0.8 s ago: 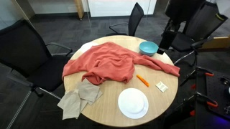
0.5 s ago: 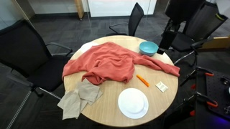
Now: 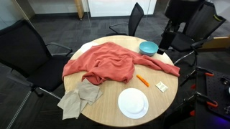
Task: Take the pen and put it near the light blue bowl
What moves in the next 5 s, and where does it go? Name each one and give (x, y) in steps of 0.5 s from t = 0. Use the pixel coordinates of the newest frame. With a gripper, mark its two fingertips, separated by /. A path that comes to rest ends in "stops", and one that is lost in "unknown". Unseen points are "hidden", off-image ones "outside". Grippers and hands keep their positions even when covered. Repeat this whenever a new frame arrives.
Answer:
orange pen: (143, 81) (143, 81) (143, 81) (143, 81) (143, 81) (143, 81) (143, 81) (142, 80) (142, 78) (141, 77) (152, 67)
gripper: (165, 39)/(159, 53) (161, 48)/(155, 60) (154, 60)/(148, 70) (151, 68)/(144, 75) (149, 72)/(141, 79) (149, 74)/(141, 81) (147, 75)/(140, 81) (144, 77)/(139, 81) (141, 78)/(139, 79) (139, 74)/(137, 75) (150, 66)/(148, 67)

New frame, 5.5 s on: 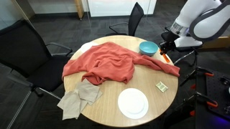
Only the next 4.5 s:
orange pen: (164, 56) (167, 51) (170, 45) (167, 49) (166, 53) (164, 54) (162, 55) (161, 56) stops
gripper: (164, 54)/(161, 54) (170, 44)/(168, 44) (170, 43)/(168, 43) (167, 48)/(165, 48) (167, 52)/(165, 51) (165, 54)/(163, 53) (164, 55)/(162, 55) (163, 55)/(160, 54) (165, 51)/(156, 48) (170, 46)/(160, 43)

